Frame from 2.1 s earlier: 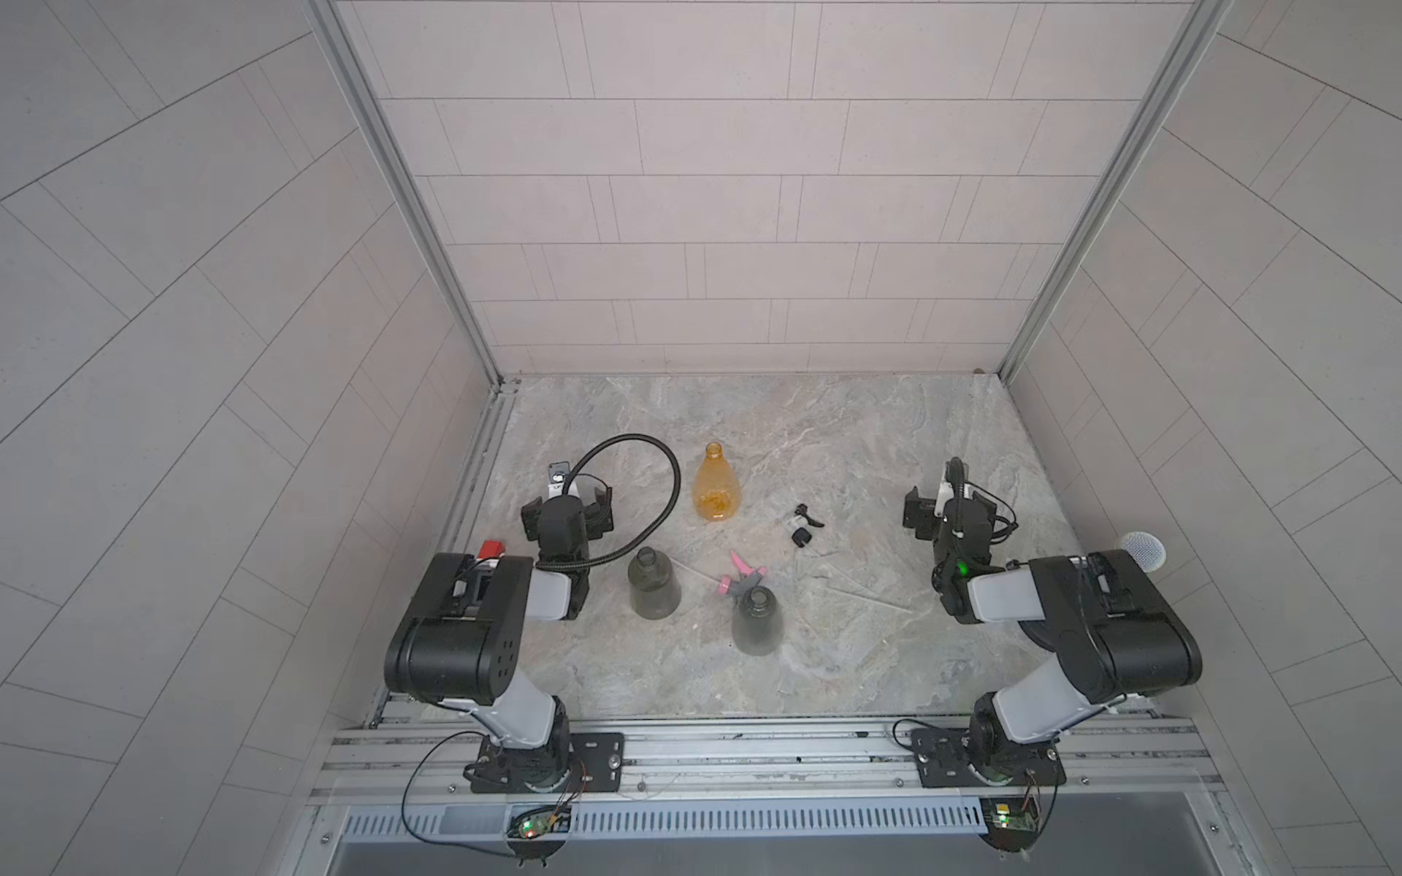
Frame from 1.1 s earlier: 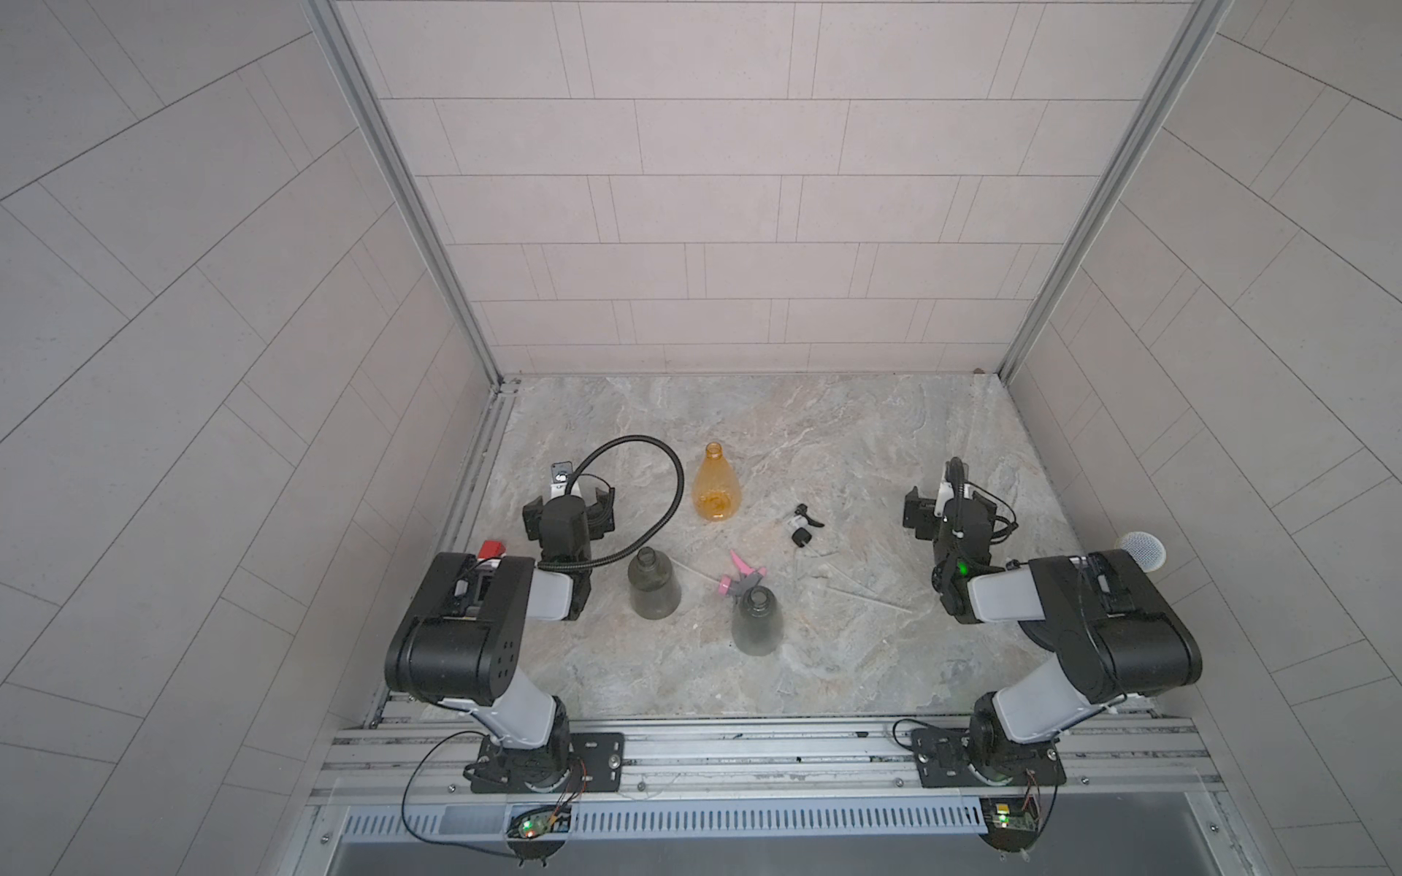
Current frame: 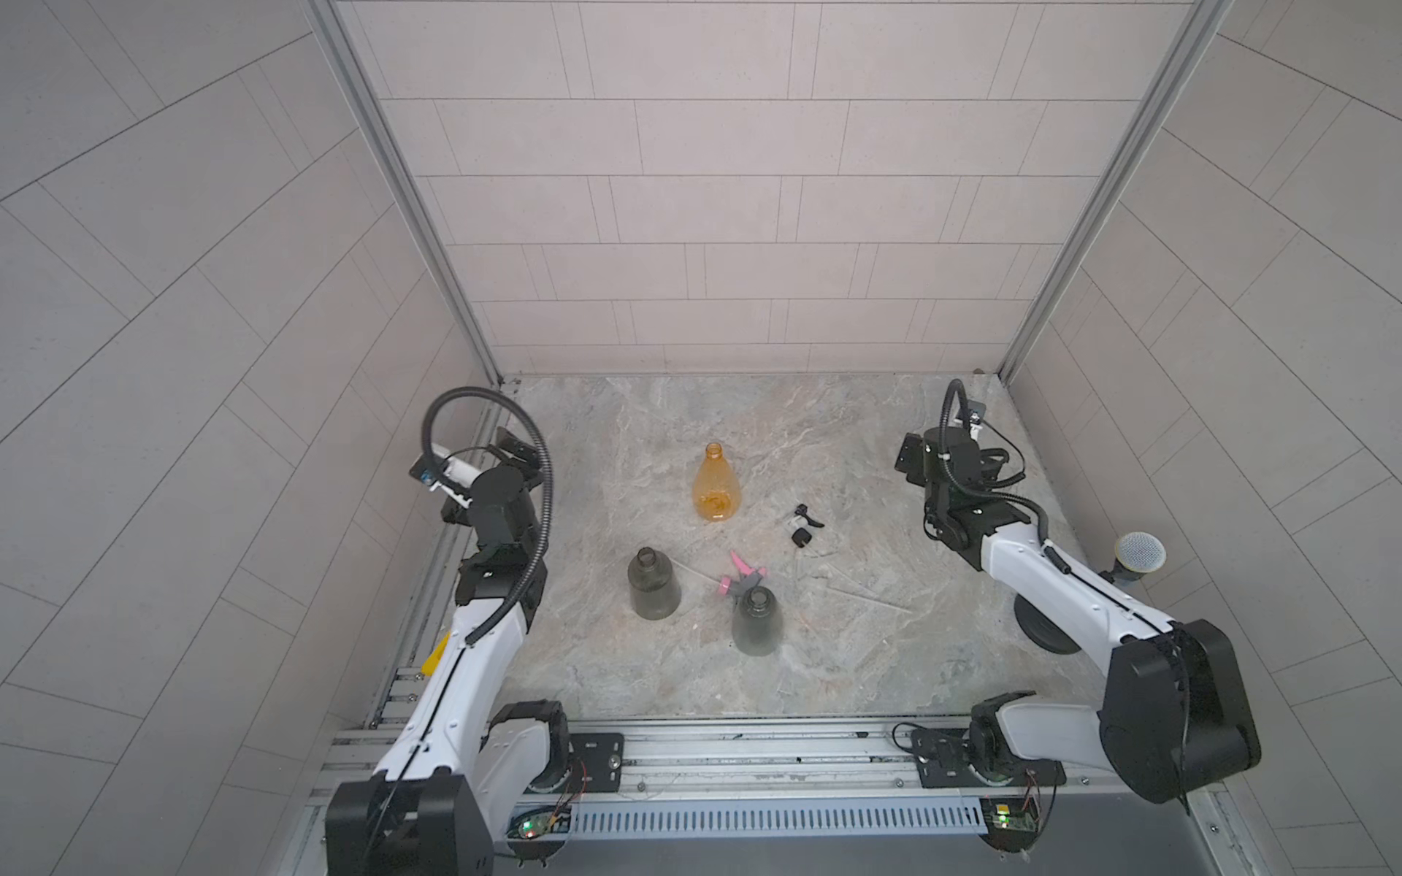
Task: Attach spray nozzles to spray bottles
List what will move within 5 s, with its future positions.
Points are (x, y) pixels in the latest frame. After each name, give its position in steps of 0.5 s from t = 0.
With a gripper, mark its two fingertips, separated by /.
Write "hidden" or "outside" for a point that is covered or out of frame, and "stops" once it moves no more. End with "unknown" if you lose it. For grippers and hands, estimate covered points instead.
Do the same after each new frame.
translucent grey bottle: (756, 620) (756, 620) (756, 620) (756, 620) (756, 620) (758, 620) (768, 611) (778, 602) (779, 606) (758, 610) (742, 602)
left gripper: (500, 431)/(539, 460) (541, 423)/(566, 443) (637, 449)/(605, 449) (646, 495)/(622, 504) (655, 504)/(631, 512) (659, 506)/(635, 515) (683, 520)/(655, 525) (707, 533)/(675, 535) (746, 585)/(714, 569) (762, 636)/(732, 599) (755, 657)/(728, 612)
right gripper: (898, 462)/(918, 436) (865, 514)/(880, 488) (765, 611)/(780, 593) (749, 631)/(767, 604) (738, 626)/(765, 604) (745, 624)/(767, 604) (757, 608)/(777, 588) (769, 591)/(787, 572) (778, 589)/(792, 563) (762, 594)/(779, 562) (745, 589)/(768, 553)

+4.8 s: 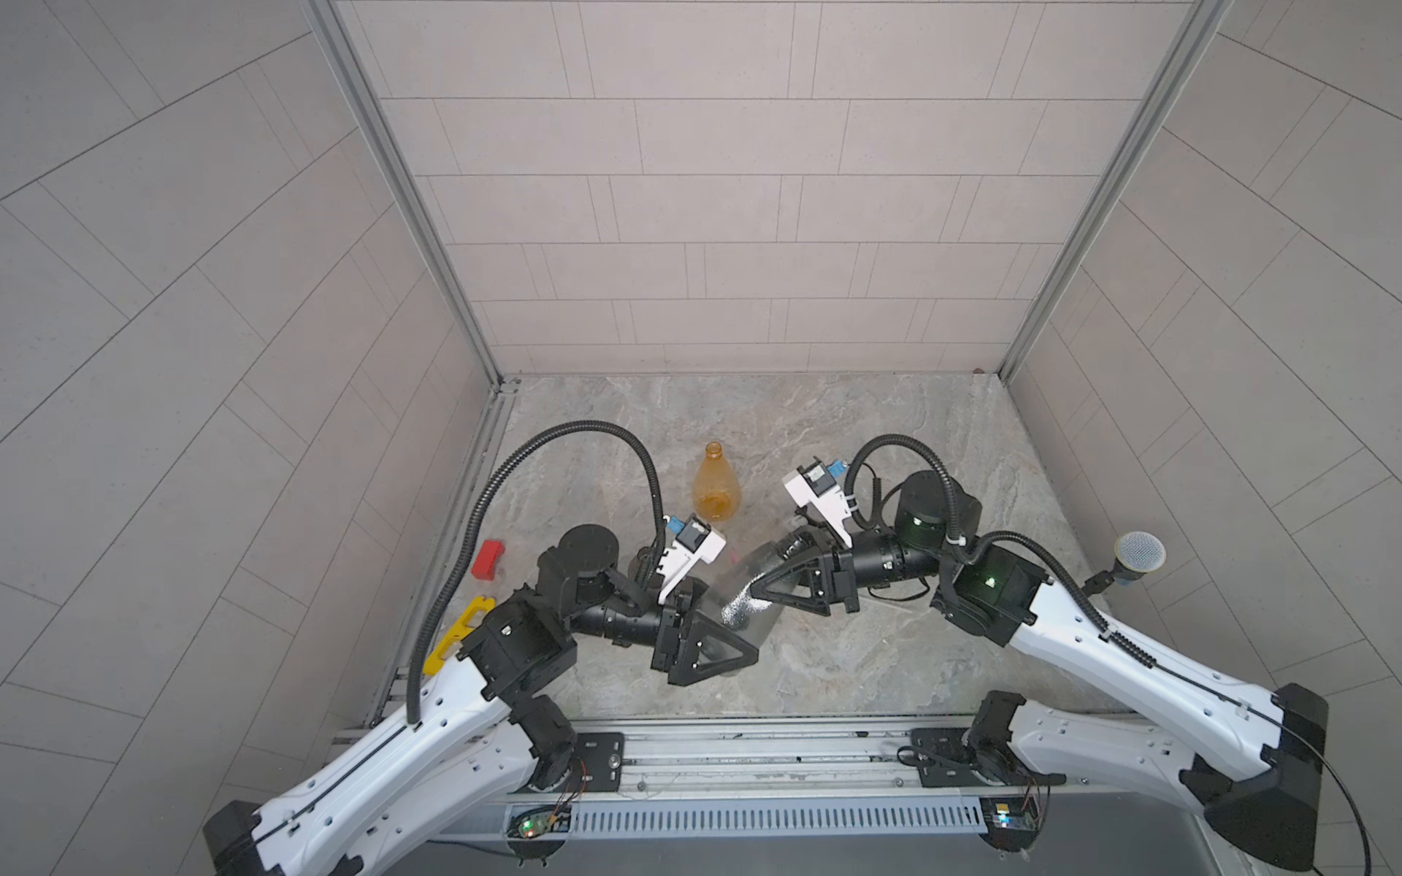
translucent grey bottle: (745, 602) (739, 602) (736, 602) (724, 600) (688, 574) (662, 547) (652, 539) (647, 542) (649, 543) (660, 537) (680, 532)
white spray nozzle: hidden (826, 589) (826, 589) (826, 589) (826, 589) (826, 589) hidden hidden hidden hidden (826, 512)
left gripper: (758, 655)/(729, 611) (752, 660)/(726, 614) (751, 661)/(725, 615) (742, 653)/(718, 611) (717, 624)/(691, 587) (700, 591)/(668, 563) (691, 579)/(660, 557) (687, 582)/(656, 560) (687, 583)/(656, 561) (697, 576)/(666, 555) (715, 569)/(684, 546)
right gripper: (749, 589)/(771, 554) (738, 589)/(763, 551) (732, 589)/(758, 544) (770, 561)/(778, 519) (808, 595)/(820, 570) (813, 613)/(814, 589) (797, 608)/(791, 581) (793, 610)/(783, 580) (786, 607)/(777, 578) (786, 593)/(781, 571) (814, 530)/(824, 521)

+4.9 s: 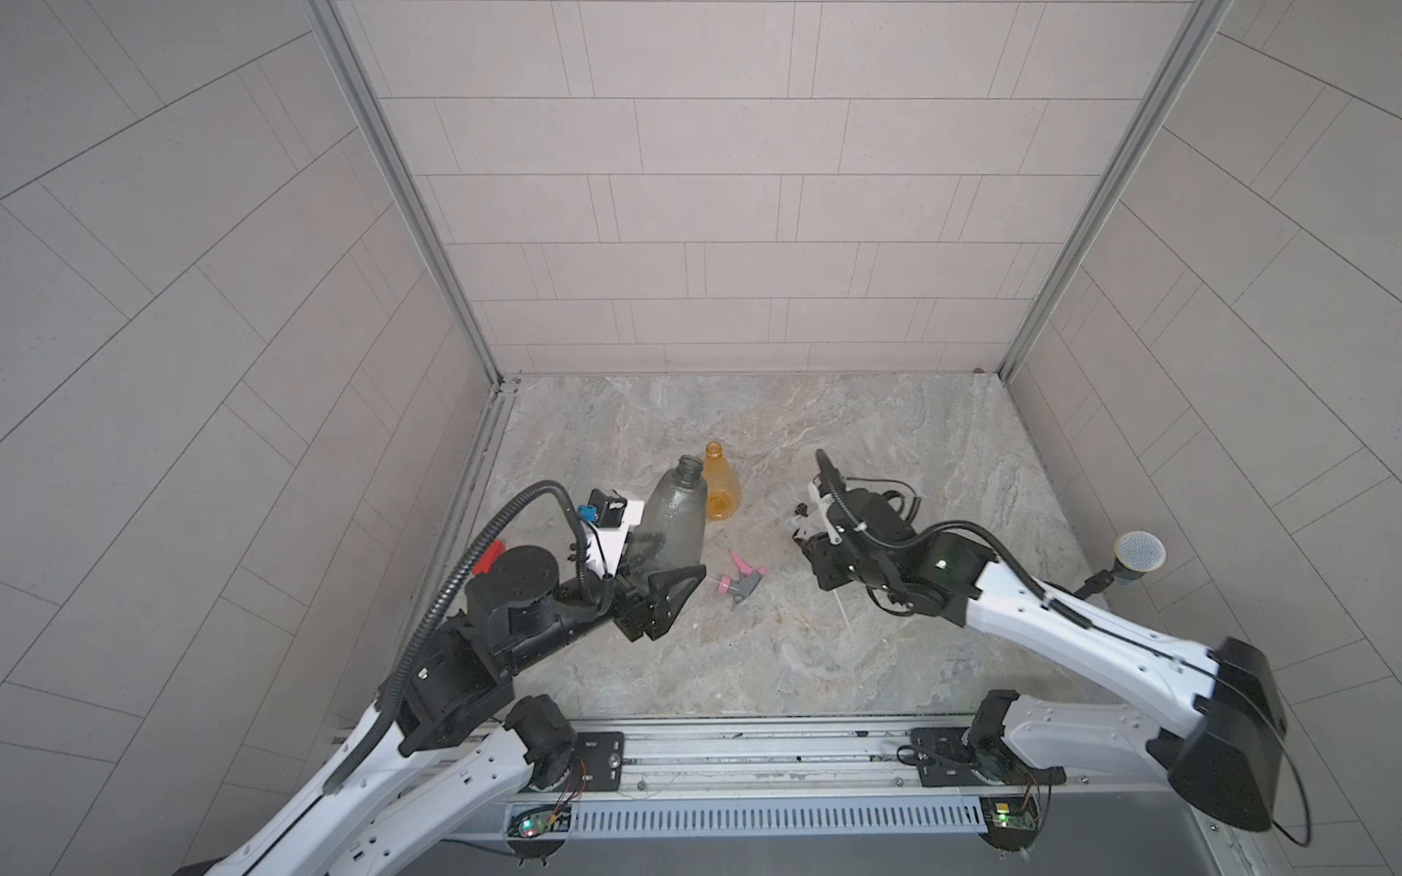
translucent grey bottle: (670, 532) (721, 532) (767, 561) (763, 567) (758, 572) (754, 570) (751, 567) (748, 567) (747, 567) (739, 568) (729, 572)
white spray nozzle: (815, 532) (872, 434) (833, 379) (833, 360) (818, 361) (795, 402) (780, 449) (769, 457) (761, 456) (764, 463) (762, 472)
left gripper: (705, 569)/(675, 547) (756, 569)/(721, 541) (800, 593)/(765, 567) (797, 599)/(762, 573) (794, 603)/(759, 576) (791, 603)/(757, 574) (789, 600)/(756, 572) (787, 600)/(754, 572) (786, 600)/(752, 572) (780, 600)/(745, 572) (770, 604)/(736, 575)
right gripper: (804, 550)/(810, 541) (852, 453)/(878, 440) (815, 405)/(848, 385) (816, 387)/(855, 368) (803, 391)/(842, 370) (782, 436)/(817, 410) (771, 486)/(802, 453) (762, 496)/(789, 459) (753, 495)/(781, 458) (749, 516)/(776, 466) (761, 541)/(779, 474)

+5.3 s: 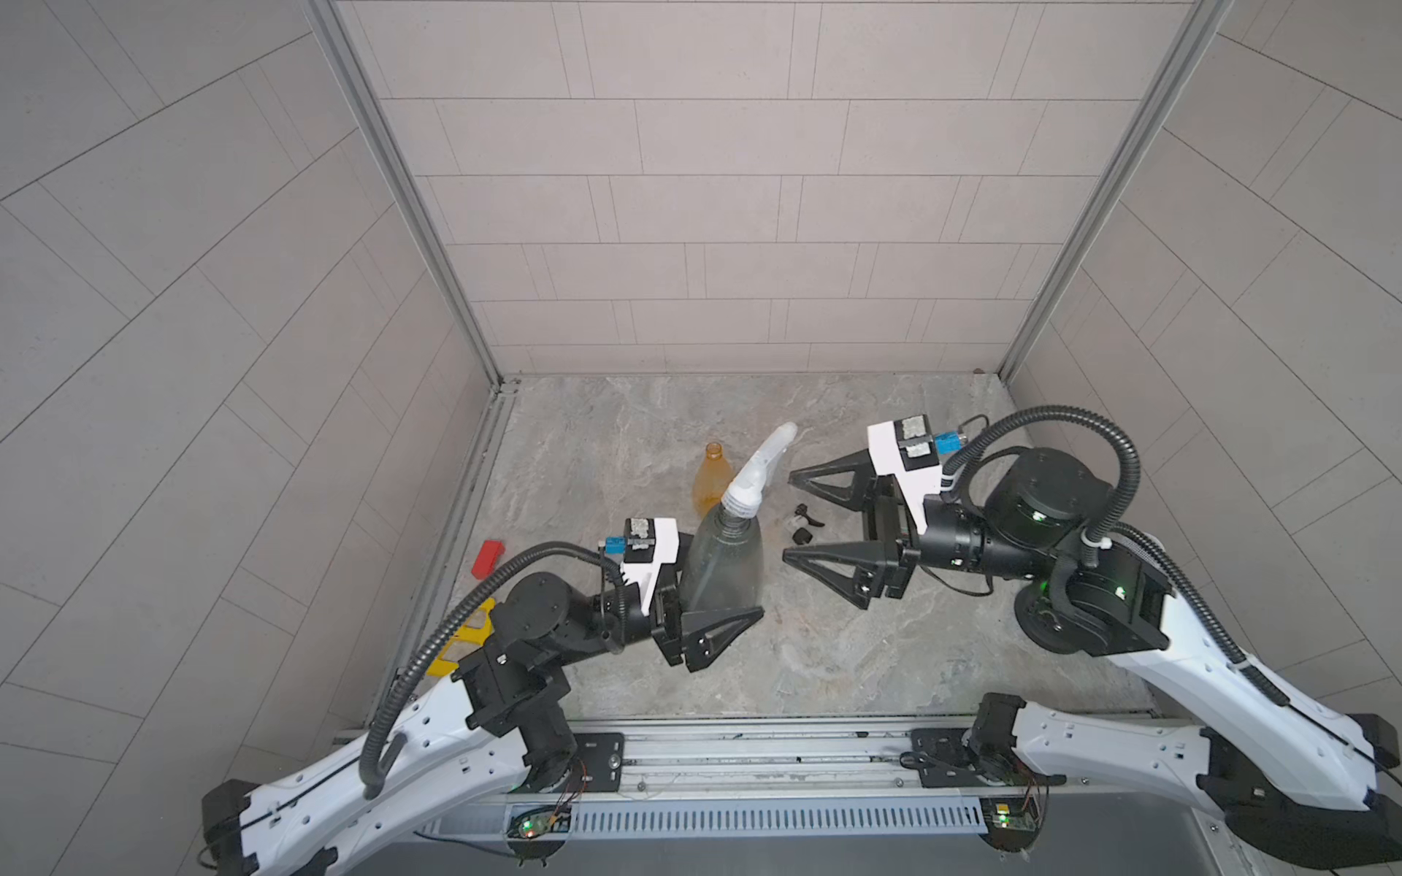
translucent grey bottle: (721, 576) (723, 602) (729, 600) (723, 599) (719, 599) (717, 593) (714, 580) (711, 569) (709, 557) stops
white spray nozzle: (756, 477) (769, 502) (789, 506) (794, 511) (794, 522) (793, 524) (792, 517) (788, 507) (785, 497) (782, 490) (779, 487)
left gripper: (762, 611)/(729, 580) (762, 644)/(732, 604) (767, 642)/(736, 604) (759, 638)/(729, 600) (751, 640)/(723, 599) (746, 631)/(718, 593) (745, 615)/(714, 580) (745, 603)/(711, 570) (745, 591)/(709, 559) (745, 582)/(708, 551) (751, 579)/(712, 550)
right gripper: (782, 554)/(789, 475) (797, 547)/(804, 449) (786, 532)/(784, 469) (789, 526)/(792, 493) (790, 534)/(797, 509) (787, 534)/(796, 510) (781, 530)/(794, 504) (766, 541)/(785, 503) (751, 551)/(777, 502) (746, 557)/(778, 497) (787, 548)/(820, 478)

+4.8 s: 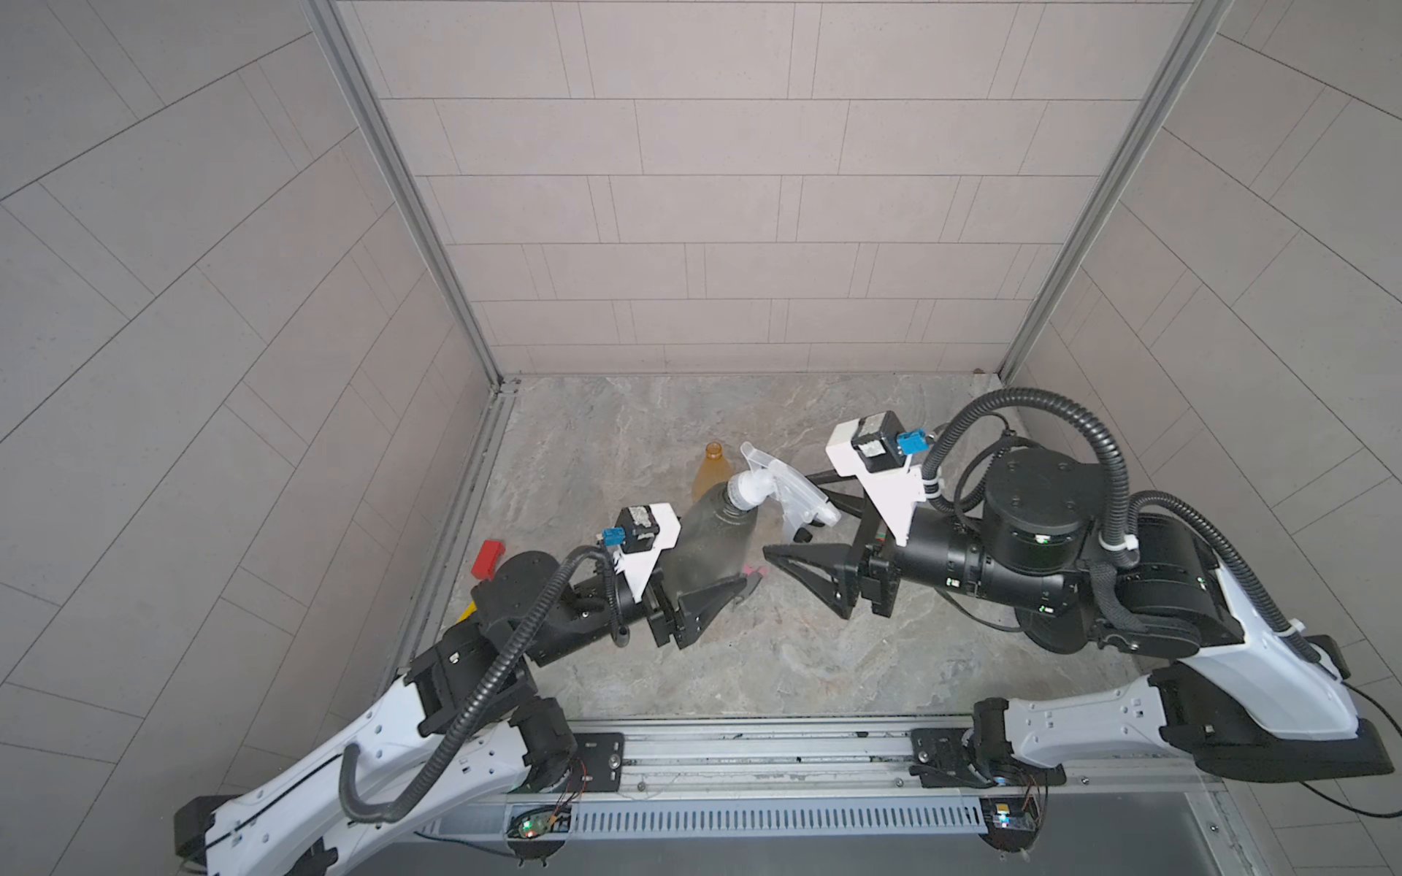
translucent grey bottle: (708, 547) (714, 547) (749, 576) (742, 591) (737, 603) (736, 608) (737, 611) (738, 615) (738, 619) (735, 613) (727, 611)
white spray nozzle: (782, 488) (773, 484) (800, 510) (787, 523) (778, 533) (777, 543) (783, 553) (788, 563) (789, 570) (782, 565) (761, 556)
left gripper: (747, 580)/(710, 550) (758, 576)/(716, 550) (784, 600)/(747, 576) (780, 614)/(743, 588) (776, 624)/(740, 597) (772, 627)/(737, 600) (770, 630)/(732, 599) (767, 632)/(728, 598) (768, 635)/(724, 586) (769, 630)/(721, 583) (767, 629)/(722, 595)
right gripper: (762, 552)/(797, 482) (824, 543)/(854, 473) (830, 550)/(865, 482) (806, 552)/(835, 490) (784, 552)/(806, 505) (775, 552)/(790, 524) (779, 559)/(792, 529) (783, 566)/(795, 535) (768, 569)/(762, 545) (812, 526)/(841, 493) (815, 550)/(846, 511)

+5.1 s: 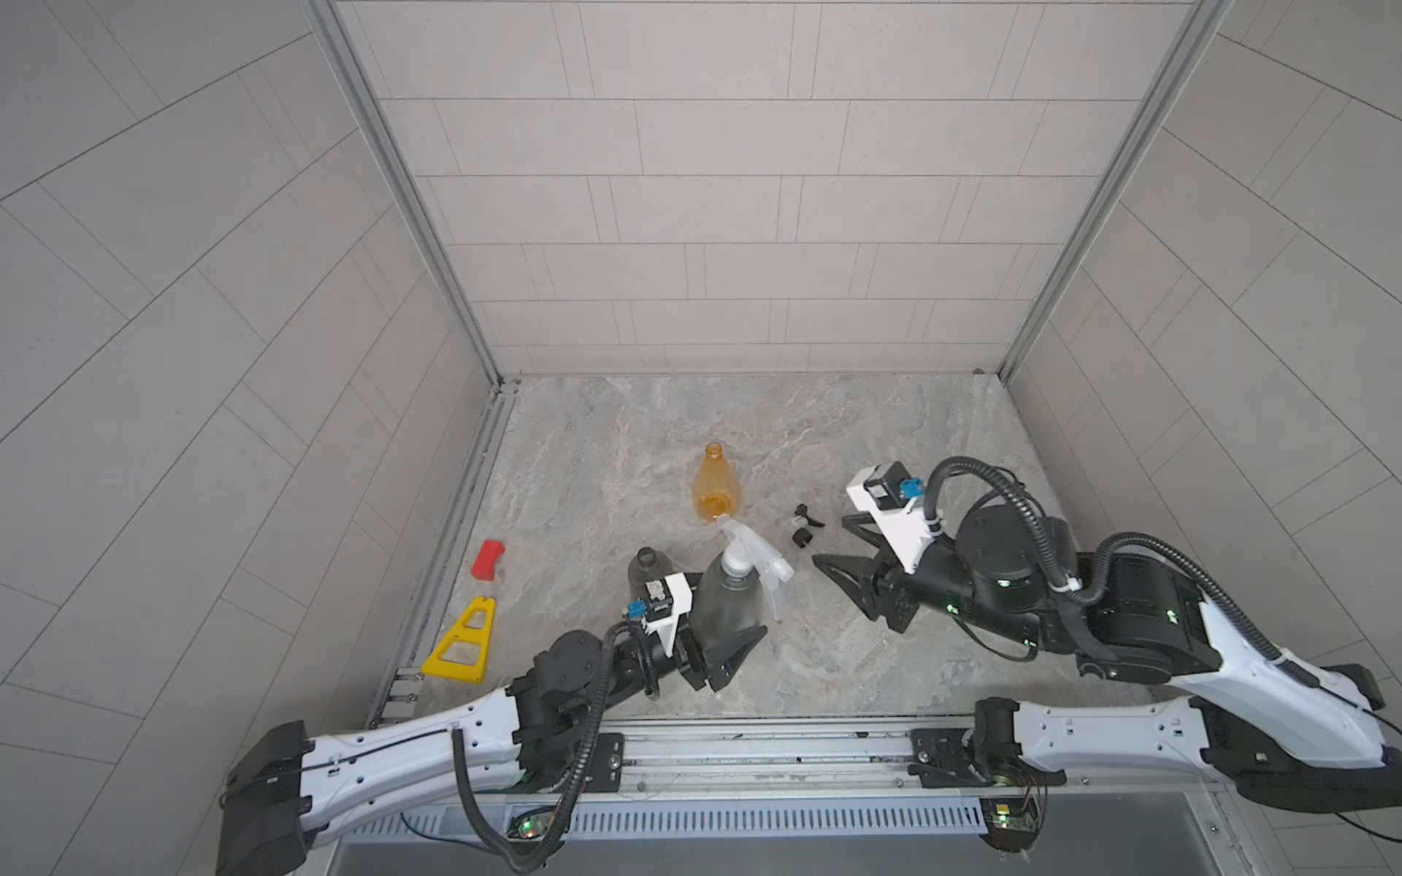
translucent grey bottle: (725, 611) (725, 609) (725, 607) (729, 617) (737, 639) (743, 646) (743, 646) (743, 644) (743, 642) (740, 635) (743, 626)
white spray nozzle: (756, 554) (756, 553) (748, 550) (744, 565) (745, 593) (754, 602) (753, 602) (751, 598) (751, 596) (749, 585) (751, 565)
left gripper: (767, 629)/(723, 598) (767, 627)/(723, 598) (765, 626)/(723, 596) (770, 642)/(729, 607) (777, 675)/(742, 633) (782, 685)/(747, 642) (782, 685)/(747, 641) (780, 683)/(747, 639) (780, 681)/(747, 638) (780, 670)/(745, 631) (780, 648)/(743, 618)
right gripper: (813, 558)/(841, 519) (778, 596)/(808, 544) (730, 693)/(757, 626) (757, 689)/(771, 613) (771, 639)/(777, 569) (761, 638)/(767, 567) (755, 630)/(766, 568) (754, 626)/(765, 569) (754, 617)/(765, 573) (751, 604)/(765, 563) (745, 589)/(769, 556)

